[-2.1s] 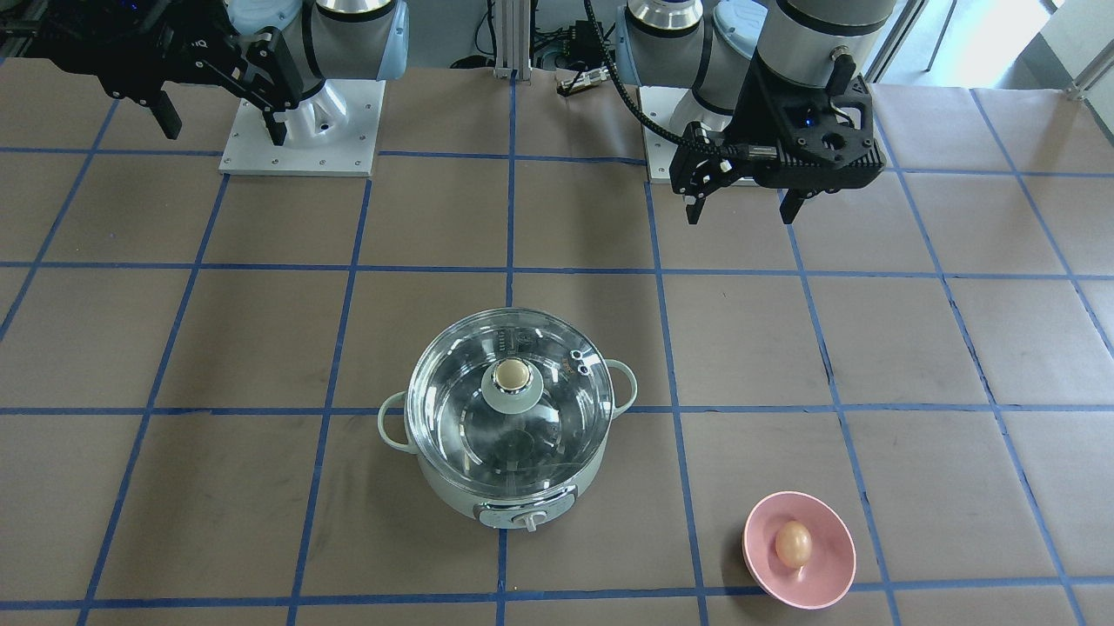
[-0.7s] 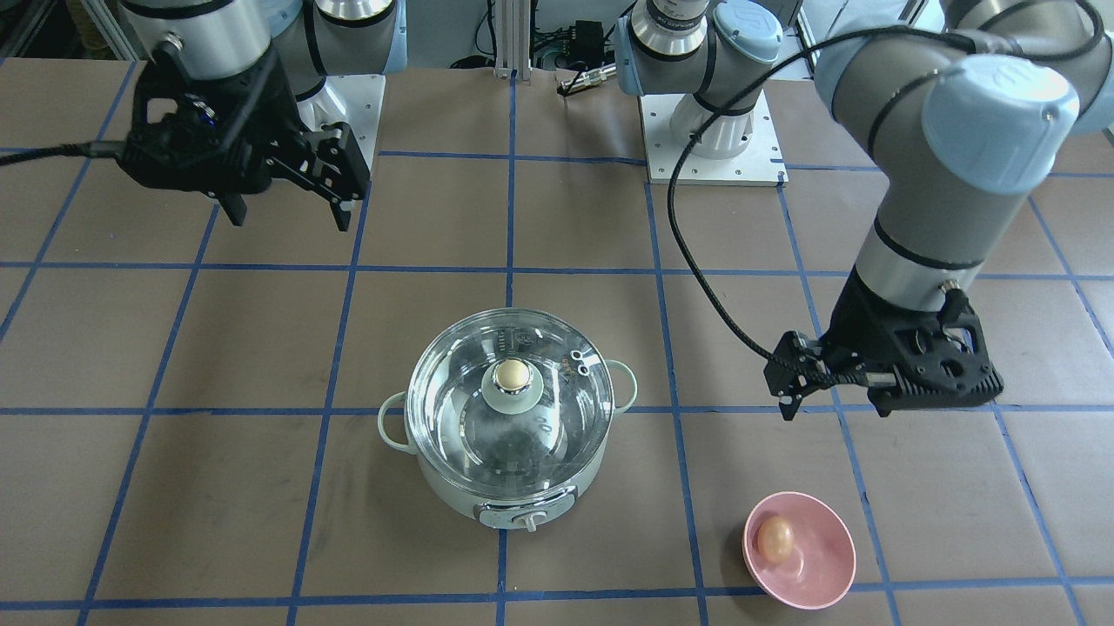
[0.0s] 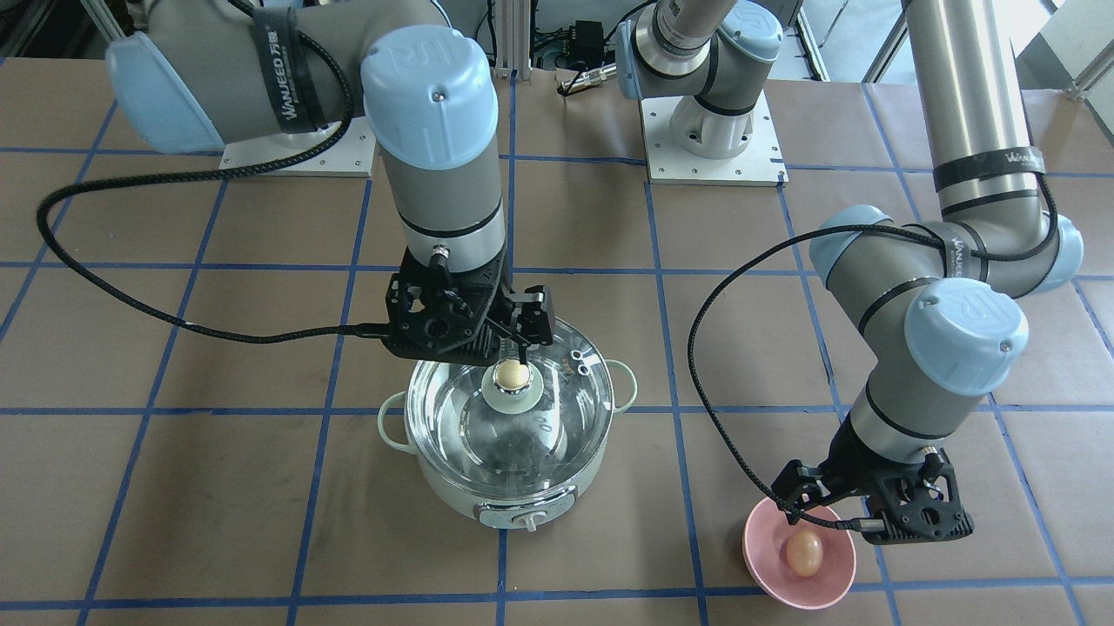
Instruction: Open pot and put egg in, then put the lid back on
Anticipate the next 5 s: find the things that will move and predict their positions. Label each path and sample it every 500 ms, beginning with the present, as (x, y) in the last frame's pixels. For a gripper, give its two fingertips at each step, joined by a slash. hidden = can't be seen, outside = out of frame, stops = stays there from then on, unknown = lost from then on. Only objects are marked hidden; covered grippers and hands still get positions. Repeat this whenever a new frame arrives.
glass pot lid with knob: (508, 398) (508, 398) (508, 398) (508, 399) (506, 402) (452, 392) (359, 372) (266, 352) (204, 342) (163, 337) (122, 333)
brown egg: (802, 551) (797, 548) (794, 546) (793, 546) (790, 547) (789, 547) (789, 547) (790, 546) (747, 520) (676, 479) (605, 437)
robot's left gripper: (866, 512)/(791, 517) (848, 545)/(776, 546) (836, 556)/(765, 548) (829, 553)/(759, 543) (822, 544)/(754, 534) (814, 545)/(757, 535) (801, 545)/(763, 538) (799, 545)/(765, 539) (817, 539)/(781, 533) (813, 482)/(773, 479) (640, 430)/(600, 430)
robot's right gripper: (519, 360)/(436, 351) (561, 379)/(484, 369) (554, 383)/(478, 375) (549, 382)/(481, 374) (531, 384)/(491, 381) (509, 378)/(466, 374) (424, 340)/(377, 337) (299, 319)/(248, 315) (198, 305)/(144, 302) (152, 300)/(95, 298) (136, 300)/(79, 298)

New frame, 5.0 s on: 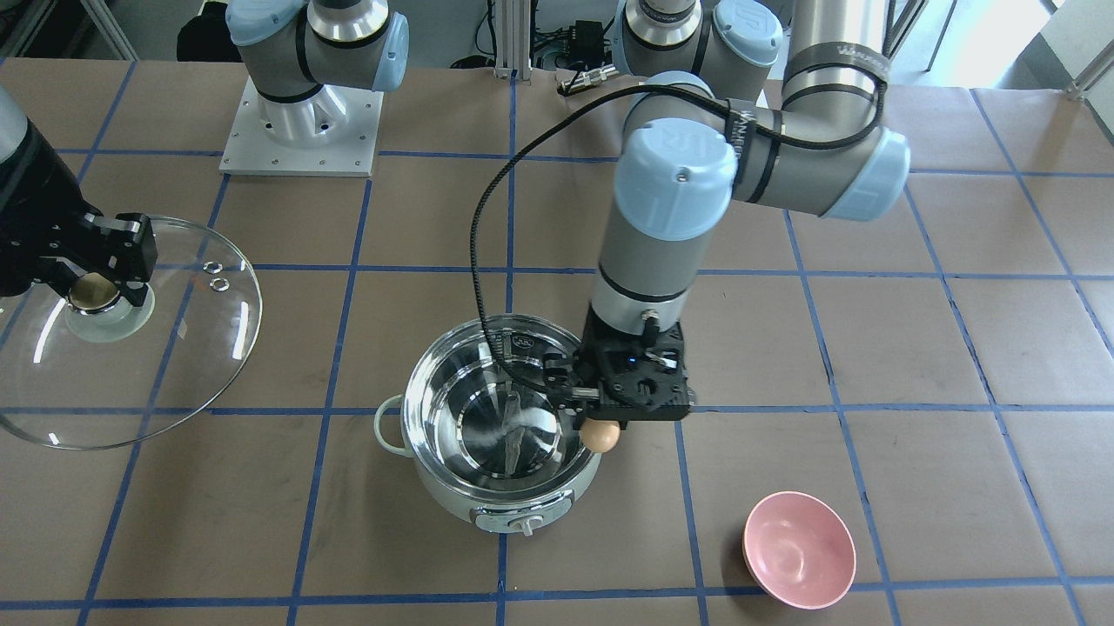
glass pot lid with knob: (118, 332) (120, 332) (130, 332) (161, 331) (262, 332) (349, 348) (428, 367) (500, 385) (502, 391) (505, 396) (507, 400)
brown egg: (599, 433) (553, 426) (522, 421) (528, 424) (538, 424) (546, 426) (555, 428) stops
robot's left gripper: (624, 425)/(584, 425) (546, 405)/(509, 407) (539, 406)/(501, 408) (586, 376)/(506, 379) (728, 239)/(643, 241) (762, 204)/(678, 207) (773, 205)/(689, 209) stops
robot's right gripper: (136, 300)/(79, 298) (138, 300)/(81, 298) (140, 300)/(84, 298) (166, 296)/(110, 296) (277, 294)/(224, 301) (408, 312)/(361, 324) (481, 335)/(440, 350) (517, 349)/(479, 365) (521, 356)/(484, 373) (523, 361)/(486, 378) (524, 366)/(487, 383)

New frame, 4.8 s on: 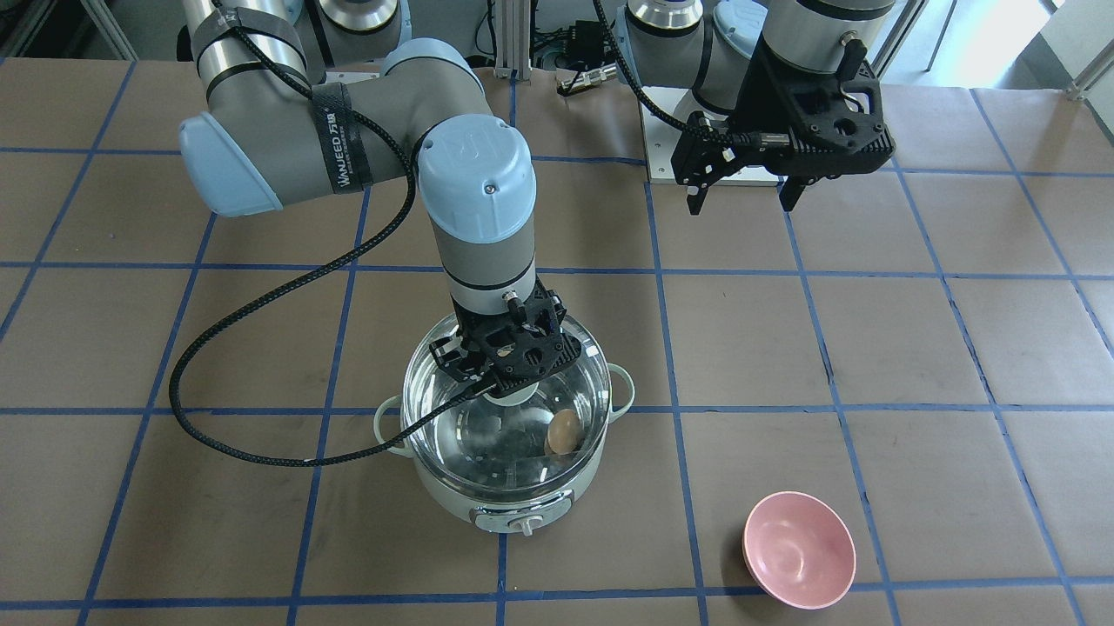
robot's right gripper: (524, 365)/(487, 381) (524, 367)/(487, 384) (524, 368)/(487, 384) (525, 370)/(488, 387) (523, 369)/(487, 386) (535, 372)/(496, 390) (535, 325)/(461, 356) (434, 299)/(346, 321) (282, 276)/(185, 281) (241, 258)/(144, 257) (237, 257)/(140, 255)

